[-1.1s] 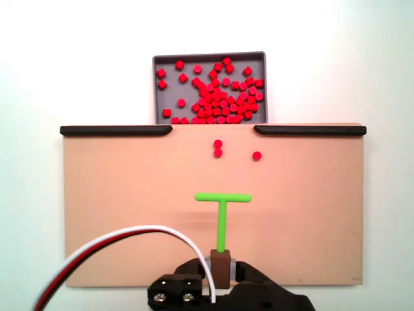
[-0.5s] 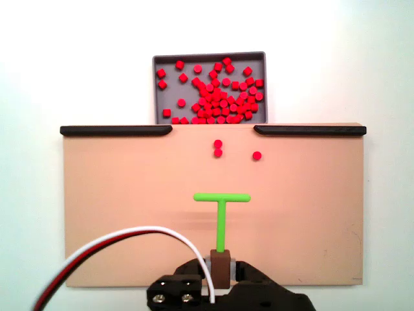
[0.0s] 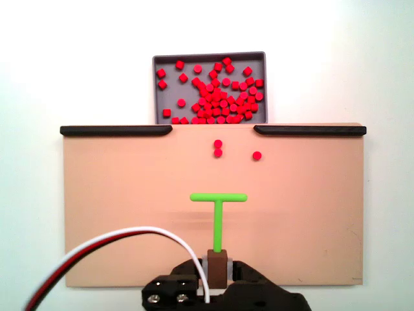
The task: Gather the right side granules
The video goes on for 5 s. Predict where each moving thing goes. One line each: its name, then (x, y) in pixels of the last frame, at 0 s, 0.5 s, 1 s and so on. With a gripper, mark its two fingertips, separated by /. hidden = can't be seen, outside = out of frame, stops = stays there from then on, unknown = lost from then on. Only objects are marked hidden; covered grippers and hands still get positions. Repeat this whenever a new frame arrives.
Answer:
green T-shaped pusher with brown handle: (218, 239) (216, 239) (215, 239) (218, 240) (231, 244) (279, 256) (298, 260) (315, 231) (319, 213) (318, 198) (312, 186)
black robot gripper: (204, 263)/(231, 264) (202, 263)/(229, 264) (201, 263)/(228, 264) (205, 264)/(233, 264) (227, 270)/(253, 263) (289, 286)/(310, 268) (318, 284)/(329, 260) (334, 252)/(343, 229) (336, 232)/(345, 210) (336, 216)/(345, 195) (329, 203)/(338, 182)

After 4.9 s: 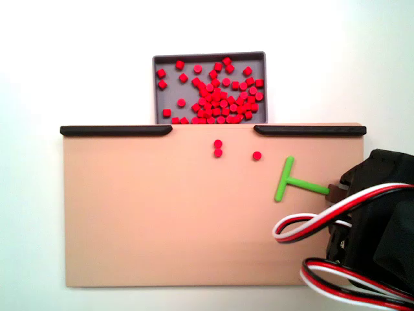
green T-shaped pusher with brown handle: (314, 188) (300, 179) (284, 175) (274, 173) (265, 172) (255, 183) (247, 210) (238, 237) (230, 251) (223, 260) (215, 270)
red cylindrical granule: (257, 155) (256, 155) (250, 155) (240, 154) (230, 152) (224, 152) stops
black robot gripper: (331, 205)/(340, 185) (317, 194)/(325, 174) (302, 189)/(309, 169) (292, 187)/(298, 167) (283, 185)/(287, 165) (269, 197)/(276, 180) (248, 229)/(265, 220) (226, 262)/(253, 261) (216, 276)/(244, 277) (208, 285)/(236, 286) (200, 295)/(227, 296)

